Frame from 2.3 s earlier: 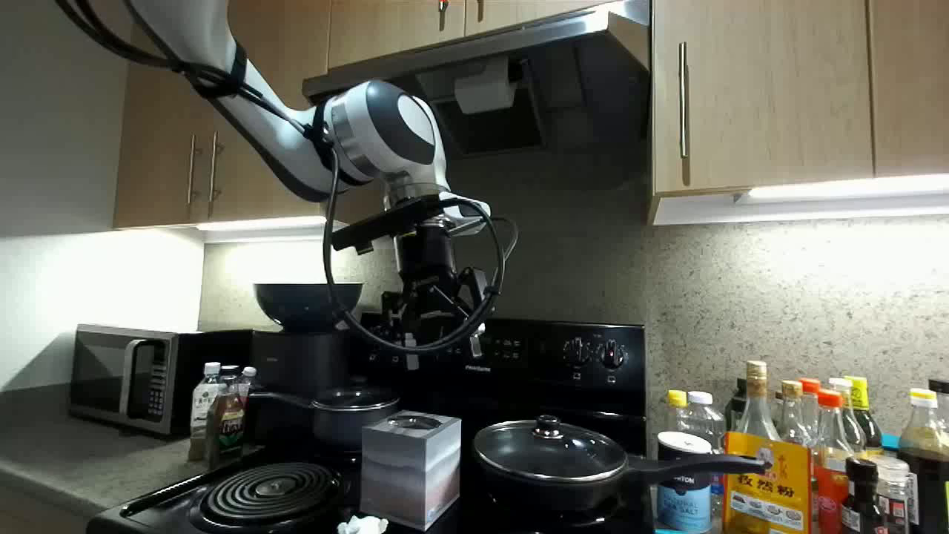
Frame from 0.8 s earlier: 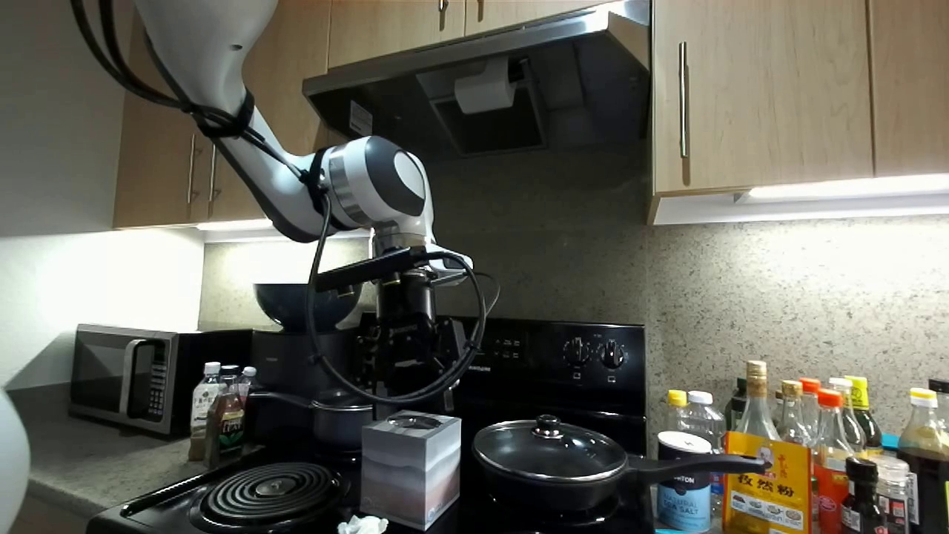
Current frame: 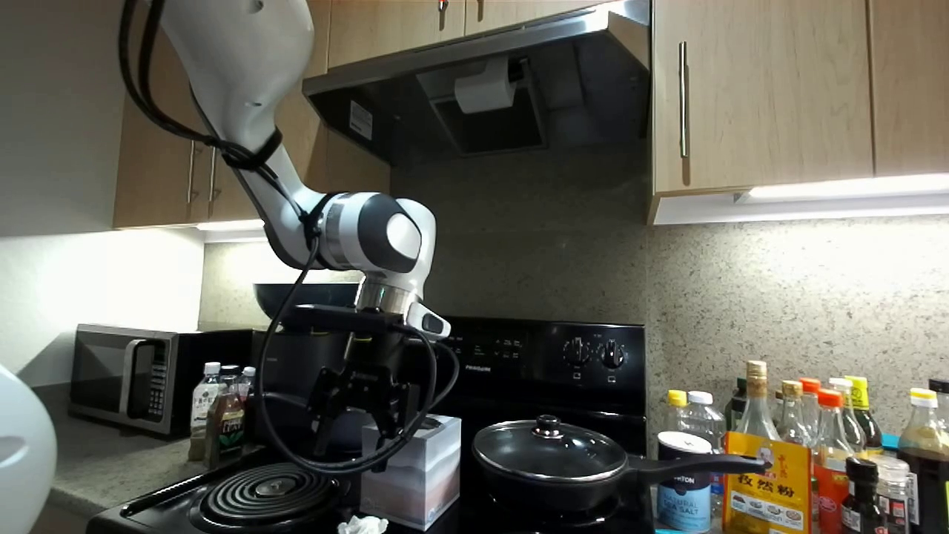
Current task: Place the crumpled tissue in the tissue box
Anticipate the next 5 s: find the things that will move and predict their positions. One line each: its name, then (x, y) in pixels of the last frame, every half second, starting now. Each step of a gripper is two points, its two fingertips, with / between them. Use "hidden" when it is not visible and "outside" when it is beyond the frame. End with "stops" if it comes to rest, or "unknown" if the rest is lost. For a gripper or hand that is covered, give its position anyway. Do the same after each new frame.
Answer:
crumpled white tissue: (362, 527) (362, 527) (362, 527) (362, 527) (362, 527) (362, 527) (361, 527) (357, 522) (353, 503) (349, 485) (337, 434)
gripper: (377, 470)/(321, 455) (389, 475)/(337, 459) (400, 501)/(350, 486) (392, 514)/(342, 499) (370, 528)/(335, 518) (372, 527)/(334, 517) (382, 526)/(330, 513) outside outside (349, 496)/(346, 496) (338, 435)/(336, 435)

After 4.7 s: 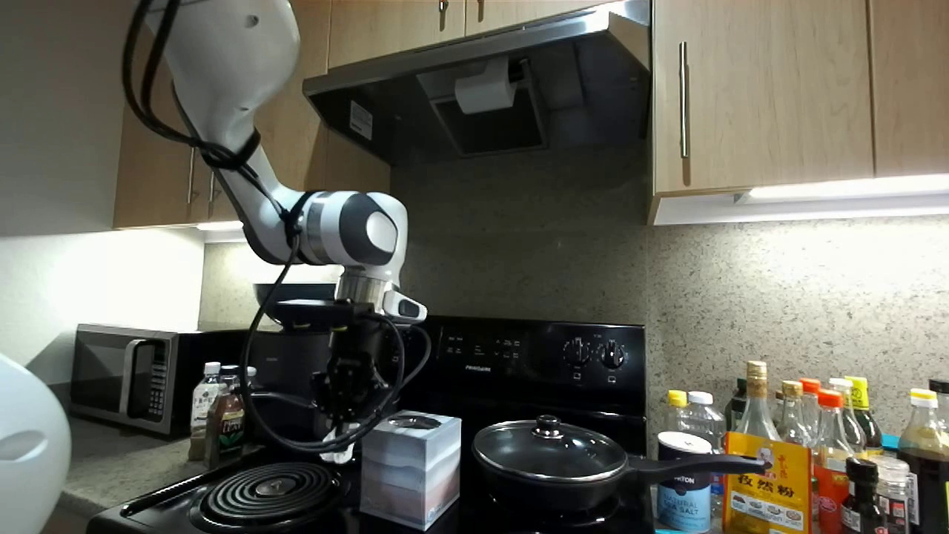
crumpled white tissue: (340, 442) (336, 426) (353, 402) (383, 396) (411, 414) (423, 423) (420, 422) (410, 415) stops
gripper: (340, 454)/(338, 453) (338, 437)/(335, 437) (353, 409)/(350, 408) (384, 403)/(382, 403) (414, 414)/(411, 414) (425, 436)/(422, 435) (429, 435)/(412, 434) (430, 424)/(393, 423) (419, 405)/(377, 405) (416, 404)/(373, 404) (408, 422)/(364, 423)

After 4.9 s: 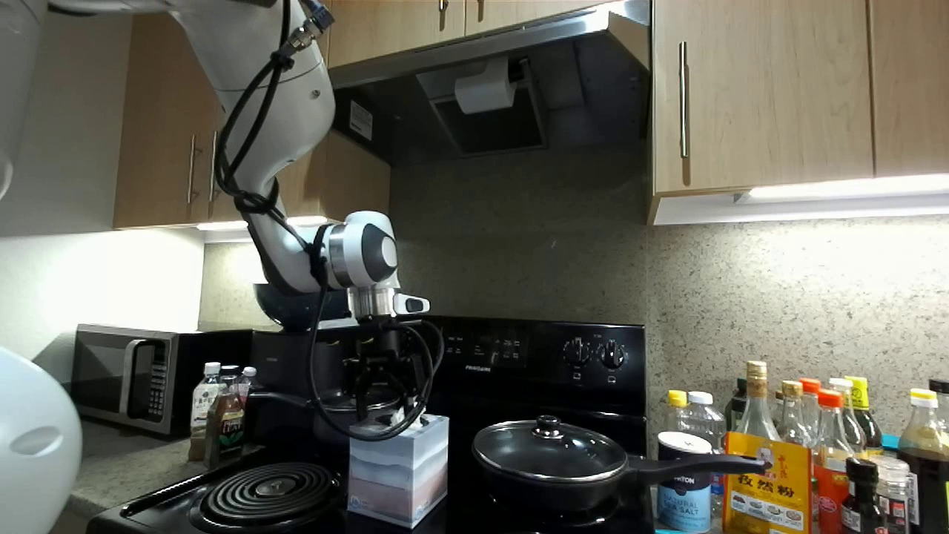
gripper: (409, 418)/(366, 418) (406, 431)/(363, 432) (414, 406)/(372, 410) (413, 387)/(370, 394) (400, 397)/(356, 405) (404, 388)/(362, 394) (416, 393)/(375, 399) (422, 403)/(380, 409) (417, 406)/(374, 414) (415, 385)/(373, 394) (409, 385)/(366, 394)

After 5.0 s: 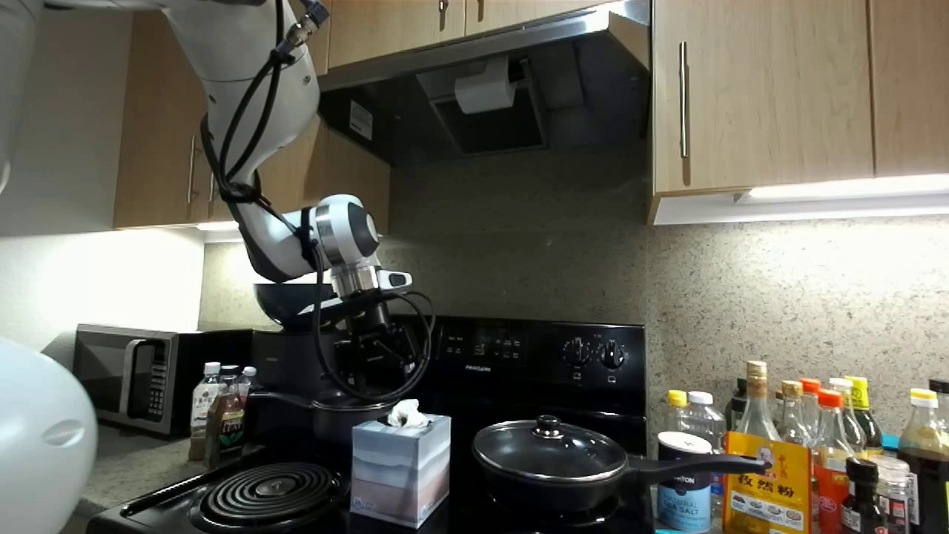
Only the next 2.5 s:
gripper: (409, 385)/(366, 394) (407, 400)/(364, 409) (407, 418)/(363, 427) (414, 439)/(369, 449) (420, 449)/(376, 458) (417, 439)/(373, 449)

